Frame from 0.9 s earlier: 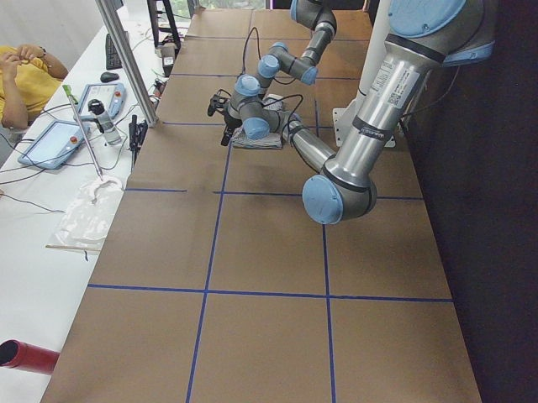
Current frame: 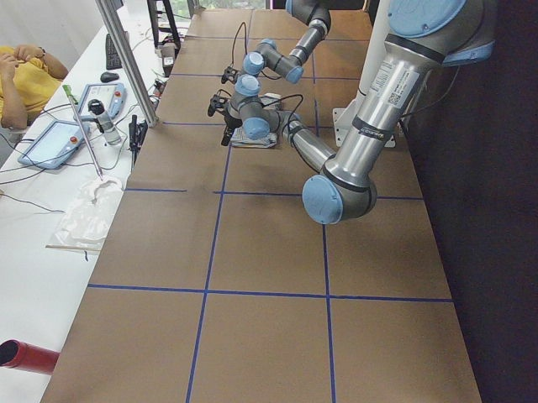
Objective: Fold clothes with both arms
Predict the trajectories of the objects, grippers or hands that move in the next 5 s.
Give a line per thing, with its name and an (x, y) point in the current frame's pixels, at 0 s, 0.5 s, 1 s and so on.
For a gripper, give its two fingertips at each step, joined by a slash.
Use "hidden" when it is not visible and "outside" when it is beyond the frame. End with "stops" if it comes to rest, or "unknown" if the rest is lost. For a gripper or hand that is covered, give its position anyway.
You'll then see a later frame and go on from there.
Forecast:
grey striped shirt: (256, 123) (253, 122) (251, 120) (250, 120) (250, 120) (250, 120) (250, 120) (250, 120) (249, 122) (245, 127) (245, 129)
robot's left gripper: (224, 145)/(230, 129) (226, 146)/(232, 129) (239, 144)/(242, 128) (239, 141)/(239, 130) (237, 143)/(237, 134) (240, 143)/(240, 135) (242, 142)/(242, 137) (242, 141)/(242, 139) (240, 141)/(240, 141) (230, 148)/(230, 148) (224, 152)/(227, 146)
robot's right gripper: (235, 105)/(235, 105) (231, 104)/(233, 101) (226, 98)/(232, 87) (229, 91)/(235, 80) stops

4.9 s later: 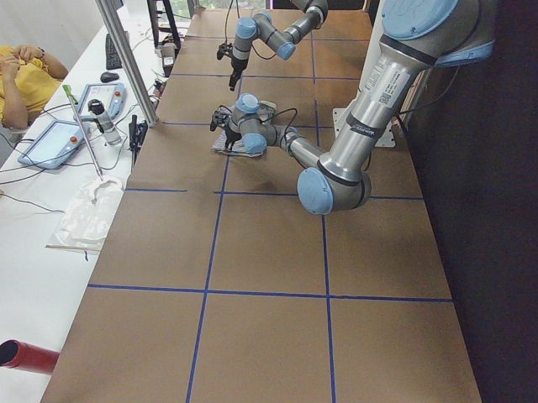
robot's left gripper: (226, 151)/(227, 149) (215, 160)/(224, 146) (193, 186)/(211, 173) (204, 244)/(222, 225) (231, 289)/(241, 262) (242, 308)/(251, 276) (238, 307)/(247, 274) (237, 306)/(247, 274) (238, 306)/(247, 274) (243, 310)/(251, 277) (243, 310)/(252, 277)
robot's right gripper: (233, 92)/(238, 81) (239, 75)/(243, 64) (252, 34)/(250, 23) (272, 10)/(270, 2) (281, 10)/(280, 2) stops

